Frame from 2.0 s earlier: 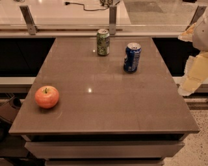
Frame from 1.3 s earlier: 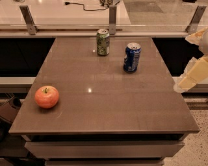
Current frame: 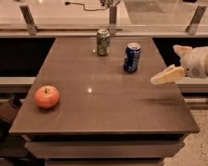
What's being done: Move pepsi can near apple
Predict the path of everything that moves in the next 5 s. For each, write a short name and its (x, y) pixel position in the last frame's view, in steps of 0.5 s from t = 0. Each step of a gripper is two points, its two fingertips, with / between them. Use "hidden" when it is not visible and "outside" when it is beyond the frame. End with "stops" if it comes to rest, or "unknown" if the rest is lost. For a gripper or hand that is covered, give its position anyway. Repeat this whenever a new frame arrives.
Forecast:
robot gripper: (152, 81)/(174, 47) (148, 75)/(171, 45) (143, 69)/(165, 41) (138, 65)/(160, 39) (134, 65)/(156, 41) (130, 63)/(151, 40) (127, 63)/(146, 41) (125, 62)/(143, 42) (124, 58)/(137, 44) (125, 55)/(134, 46) (124, 55)/(132, 46)

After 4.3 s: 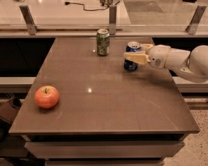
blue pepsi can: (132, 56) (131, 56) (130, 55) (128, 54) (124, 56) (118, 61) (109, 69) (97, 78) (85, 84) (83, 85) (79, 86)
robot gripper: (125, 55)/(134, 46) (124, 55)/(133, 46) (123, 54)/(131, 45) (121, 53)/(129, 43) (116, 56)/(125, 45) (109, 62)/(118, 49) (99, 70)/(108, 56) (86, 80)/(95, 64) (73, 87)/(82, 69) (71, 87)/(80, 70) (67, 89)/(74, 72)

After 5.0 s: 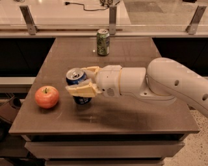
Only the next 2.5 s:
blue pepsi can: (79, 86) (77, 88) (75, 90) (73, 91) (72, 91) (71, 91)
robot gripper: (67, 89)/(74, 72) (65, 90)/(72, 74) (63, 92)/(70, 76) (61, 94)/(68, 77) (60, 94)/(67, 77) (58, 95)/(66, 77)

